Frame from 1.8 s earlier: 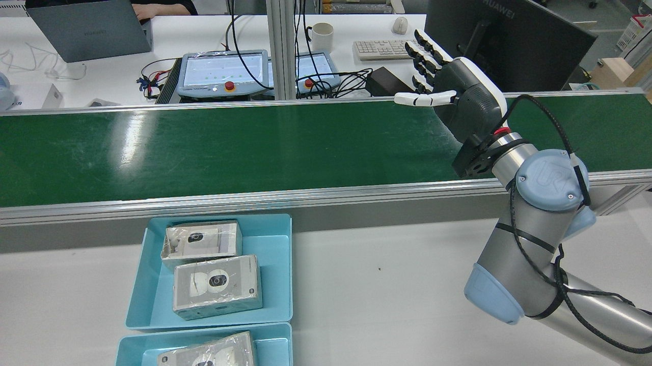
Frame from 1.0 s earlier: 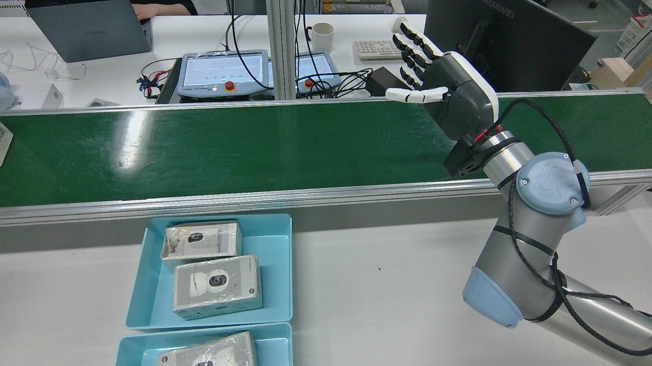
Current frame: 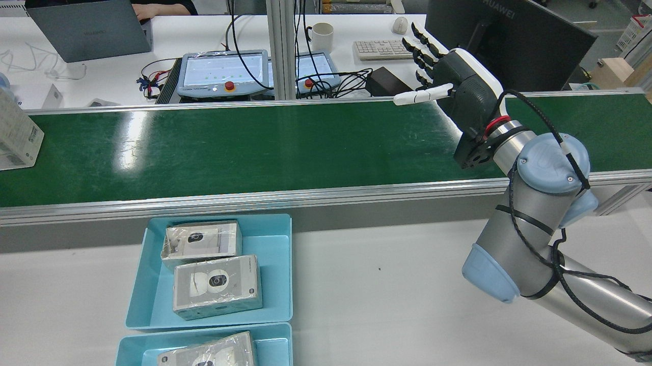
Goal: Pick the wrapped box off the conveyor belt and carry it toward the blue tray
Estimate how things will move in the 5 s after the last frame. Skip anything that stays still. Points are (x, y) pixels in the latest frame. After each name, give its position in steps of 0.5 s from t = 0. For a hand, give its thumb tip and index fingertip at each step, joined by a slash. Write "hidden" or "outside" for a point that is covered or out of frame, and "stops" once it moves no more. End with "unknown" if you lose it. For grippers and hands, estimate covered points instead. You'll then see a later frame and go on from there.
plastic-wrapped white box: (10, 128) (16, 125) (24, 122) (35, 120) (52, 119) (65, 118) (79, 117) (97, 116) (115, 116) (131, 116) (145, 115)
five-fingered robot hand: (394, 100)/(413, 24) (438, 85)/(451, 18) (472, 73)/(480, 13) (457, 73)/(454, 19) (400, 80)/(393, 23) (394, 84)/(385, 23) (395, 83)/(387, 21) (392, 85)/(383, 25) (388, 88)/(378, 30) (383, 95)/(372, 37) (378, 103)/(366, 44)

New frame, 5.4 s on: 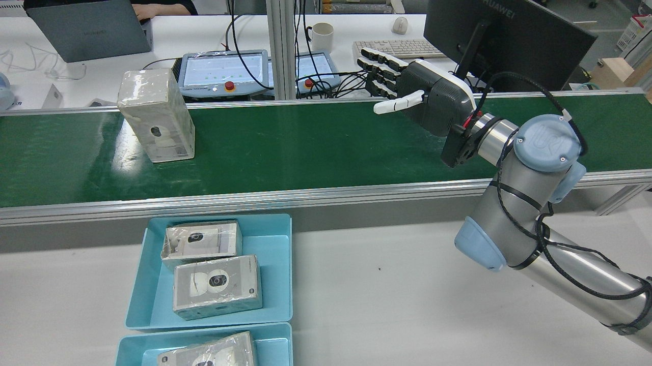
plastic-wrapped white box: (156, 115) (176, 114) (195, 113) (211, 112) (225, 111) (241, 111) (253, 110) (266, 110) (281, 109) (295, 109) (312, 108)
five-fingered robot hand: (375, 109)/(362, 50) (375, 109)/(362, 50) (375, 110)/(362, 51) (374, 110)/(361, 51) (374, 111)/(361, 52) (373, 113)/(359, 54) (370, 116)/(357, 58) (364, 118)/(351, 60) (355, 119)/(345, 62) (347, 120)/(338, 64) (339, 119)/(333, 67)

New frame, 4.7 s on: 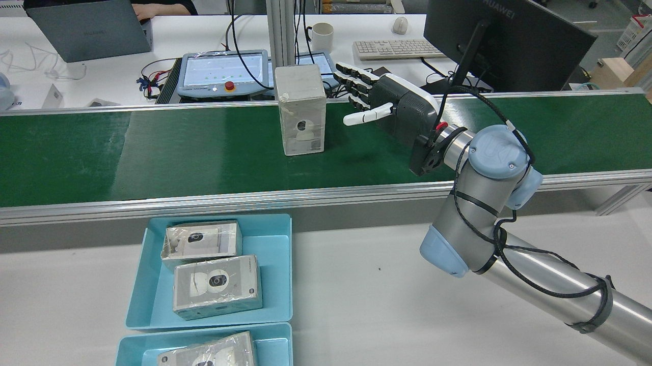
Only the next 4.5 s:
plastic-wrapped white box: (301, 109) (318, 108) (332, 111) (328, 129) (298, 158) (268, 187) (236, 220) (213, 230) (212, 223) (218, 233)
five-fingered robot hand: (344, 120)/(336, 65) (337, 119)/(332, 68) (332, 117)/(328, 72) (329, 118)/(322, 82) (302, 145)/(294, 102) (275, 173)/(266, 122) (242, 208)/(230, 150) (214, 228)/(202, 153) (206, 226)/(197, 130) (208, 228)/(200, 125)

